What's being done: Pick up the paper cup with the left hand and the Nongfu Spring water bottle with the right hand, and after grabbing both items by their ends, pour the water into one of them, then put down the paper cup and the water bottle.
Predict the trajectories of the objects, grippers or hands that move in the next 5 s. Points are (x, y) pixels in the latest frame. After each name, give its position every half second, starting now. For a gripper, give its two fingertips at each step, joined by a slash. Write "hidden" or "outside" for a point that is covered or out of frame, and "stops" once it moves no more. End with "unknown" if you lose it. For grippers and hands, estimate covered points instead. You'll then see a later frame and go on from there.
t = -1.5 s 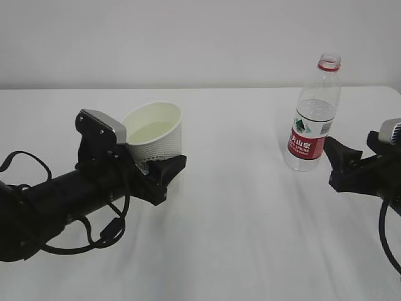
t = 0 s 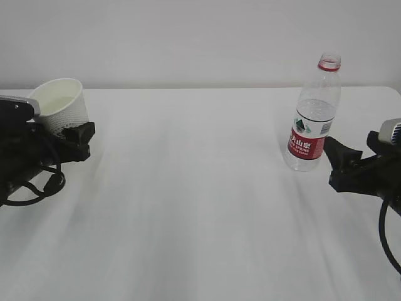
white paper cup: (63, 115) (44, 114) (28, 117) (33, 141) (34, 144) stops
robot's left gripper: (67, 123)/(91, 126) (52, 122)/(78, 124) (27, 121)/(53, 121) (34, 148)/(59, 148) (35, 151)/(60, 151) (30, 152)/(65, 153) (22, 165)/(59, 165) (11, 163)/(50, 164) (2, 144)/(42, 146) outside/(22, 104) outside/(6, 82)
robot's right gripper: (328, 146)/(366, 139) (328, 146)/(366, 139) (328, 146)/(366, 139) (328, 146)/(366, 139) (328, 146)/(366, 139) (328, 146)/(366, 139) (328, 146)/(366, 139) (328, 146)/(366, 139) (330, 143)/(368, 137) (340, 124)/(381, 117) (352, 111)/(395, 103)

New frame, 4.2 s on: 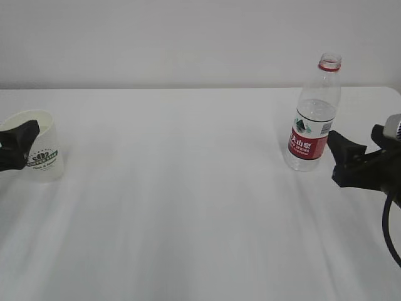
robot's left gripper: outside/(34, 125) outside/(13, 91) outside/(0, 80) outside outside outside outside outside outside outside outside
robot's right gripper: (331, 140)/(370, 133) (346, 116)/(389, 108) (356, 108)/(400, 100) (358, 115)/outside (365, 122)/outside (377, 128)/outside (388, 138)/outside (398, 149)/outside (400, 163)/outside outside outside

